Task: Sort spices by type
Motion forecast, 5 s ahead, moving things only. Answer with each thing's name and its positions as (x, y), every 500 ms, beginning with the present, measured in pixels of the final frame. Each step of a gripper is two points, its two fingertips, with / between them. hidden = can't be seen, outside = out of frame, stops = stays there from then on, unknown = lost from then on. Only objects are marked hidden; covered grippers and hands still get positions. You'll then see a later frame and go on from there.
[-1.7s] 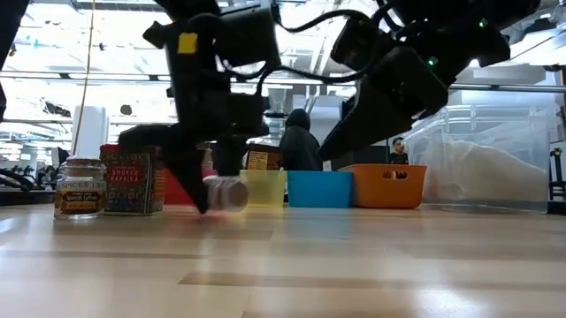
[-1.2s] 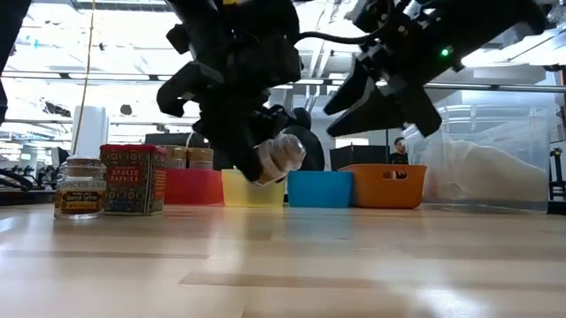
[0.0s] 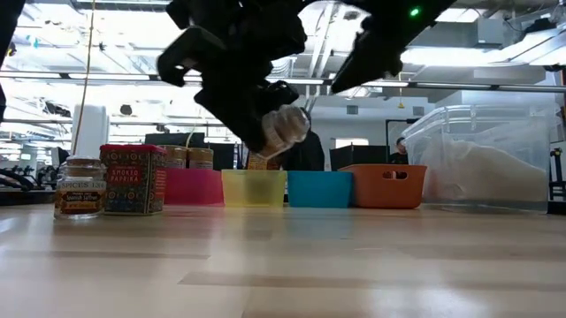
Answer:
small glass spice jar: (281, 131) (310, 102) (318, 90) (310, 89) (309, 84) (310, 81) (309, 86) (312, 112) (314, 112) (309, 155) hidden
robot's left gripper: (279, 151)/(260, 149) (304, 125)/(284, 113) (327, 108)/(319, 91) (314, 110)/(302, 88) (313, 105)/(300, 82) (318, 106)/(305, 81) (306, 107)/(294, 85) (263, 62)/(258, 49) (258, 54)/(259, 39) (261, 43)/(266, 30) (250, 46)/(253, 33)
robot's right gripper: (331, 91)/(336, 80) (396, 96)/(389, 86) (379, 83)/(365, 64) (331, 81)/(314, 64) (315, 98)/(298, 77) (312, 92)/(299, 78) (315, 93)/(305, 81) (310, 121)/(308, 112) (309, 121)/(313, 119) (304, 158)/(306, 156) (316, 189)/(317, 186)

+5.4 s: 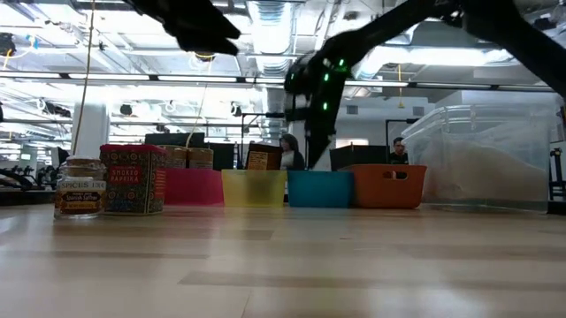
glass saffron jar with label: (80, 188) (80, 188) (80, 188) (79, 188) (78, 189) (77, 189) (4, 187) (3, 187) (3, 187) (96, 188) (215, 190)
red smoked paprika tin: (133, 179) (133, 179) (133, 179) (133, 180) (133, 180) (134, 180) (134, 180) (134, 180) (134, 180) (134, 180) (187, 181)
robot's left gripper: (237, 50)/(238, 36) (162, 94)/(150, 75) (72, 109)/(39, 81) (55, 157)/(48, 160) (84, 170)/(81, 172) (91, 175)/(86, 176) (114, 172)/(110, 171) (48, 91)/(30, 82) outside (68, 193)/(53, 195) (198, 209)/(194, 211)
robot's right gripper: (310, 167)/(312, 165) (295, 91)/(298, 94) (317, 59)/(321, 62) (313, 32)/(315, 39) (314, 34)/(316, 41) (316, 36)/(317, 43) (318, 32)/(319, 38) (323, 31)/(321, 39) (313, 27)/(312, 36) stops

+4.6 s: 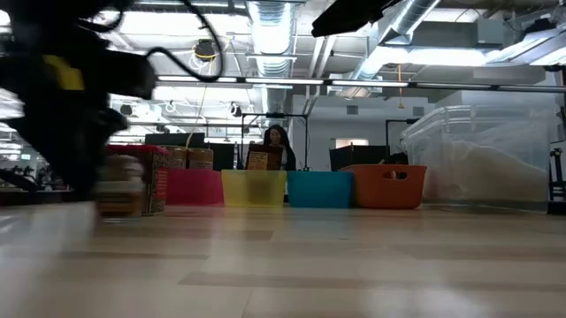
glass saffron jar with label: (119, 188) (240, 190) (268, 191) (270, 191) (270, 191) (270, 191) (294, 192) (313, 192) stops
red smoked paprika tin: (134, 180) (200, 182) (214, 182) stops
robot's left gripper: (100, 193)/(88, 194) (212, 209)/(210, 211) (221, 140)/(219, 139) (228, 45)/(229, 42) (223, 53)/(226, 51) (212, 55)/(214, 53) (210, 55)/(212, 53) (206, 61)/(208, 59) stops
robot's right gripper: (314, 26)/(312, 34) (317, 29)/(315, 37) (334, 59)/(327, 67) (303, 88)/(296, 92) (274, 151)/(264, 150) (269, 159)/(259, 161) (267, 189)/(257, 186) (306, 201)/(291, 198) (318, 203)/(301, 199) (312, 214)/(297, 208) (311, 212)/(300, 208)

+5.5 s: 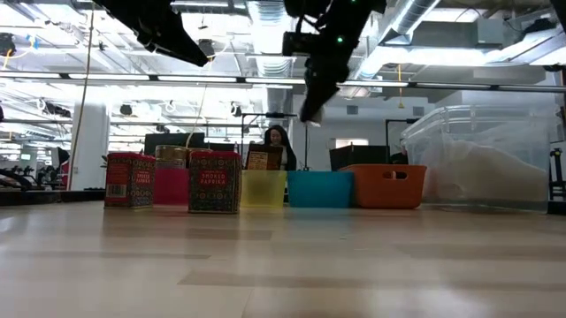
glass saffron jar with label: (314, 109) (315, 148) (317, 163) hidden hidden hidden hidden hidden hidden hidden hidden
robot's left gripper: (205, 62)/(207, 61) (205, 62)/(207, 61) (205, 62)/(207, 62) (205, 63)/(207, 62) (205, 63)/(206, 63) (205, 63)/(206, 63) (202, 66)/(204, 66) (195, 62)/(196, 62) (210, 67)/(210, 67) (197, 49)/(199, 48) (189, 49)/(190, 48)
robot's right gripper: (303, 121)/(303, 119) (305, 158)/(308, 156) (310, 172)/(310, 170) (312, 178)/(313, 176) (312, 189)/(314, 186) (307, 178)/(310, 176) (293, 146)/(292, 146) (294, 105)/(290, 110) (263, 80)/(260, 86) (213, 118)/(218, 119) (205, 143)/(214, 145)

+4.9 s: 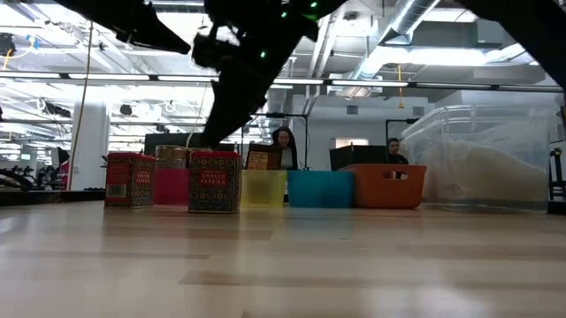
red smoked paprika tin: (215, 182) (215, 182) (216, 182) (223, 182) (266, 168) (343, 120) (372, 144) (384, 162) hidden hidden hidden
robot's left gripper: (189, 49)/(190, 48) (188, 52)/(189, 51) (187, 54)/(188, 53) (187, 54)/(188, 53) (187, 54)/(188, 53) (189, 50)/(190, 49) (188, 51)/(189, 50) (184, 60)/(185, 59) (185, 57)/(187, 56) (173, 86)/(174, 83) (131, 126)/(139, 127)
robot's right gripper: (208, 141)/(216, 143) (203, 150)/(212, 151) (204, 161)/(214, 160) (213, 170)/(220, 171) (273, 162)/(271, 161) (346, 106)/(344, 106) (379, 140)/(376, 137) (380, 155)/(375, 151) (381, 165)/(377, 160) (359, 128)/(360, 125) (335, 52)/(342, 57)

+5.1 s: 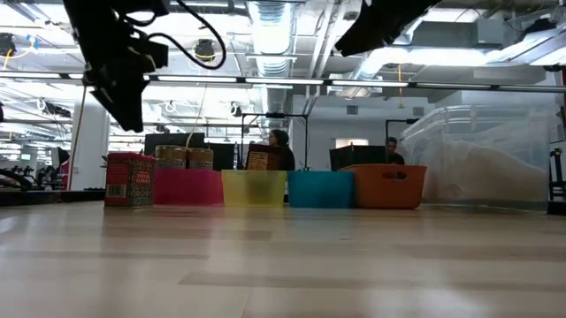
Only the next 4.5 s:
red smoked paprika tin: (130, 180) (130, 180) (130, 180) (168, 180) (204, 181) (254, 183) (278, 183) stops
robot's left gripper: (131, 130)/(140, 132) (111, 138)/(119, 142) (100, 162)/(104, 171) (144, 176)/(150, 179) (186, 194)/(188, 198) (243, 198)/(248, 200) (257, 157)/(261, 157) (273, 86)/(280, 81) (250, 56)/(258, 50) (232, 50)/(235, 44)
robot's right gripper: (335, 48)/(341, 55) (337, 48)/(342, 53) (337, 50)/(342, 54) (337, 50)/(342, 55) (336, 50)/(340, 55) (335, 47)/(340, 52) (339, 54)/(344, 59) (330, 78)/(340, 83) (283, 121)/(293, 125) (265, 139)/(281, 143)

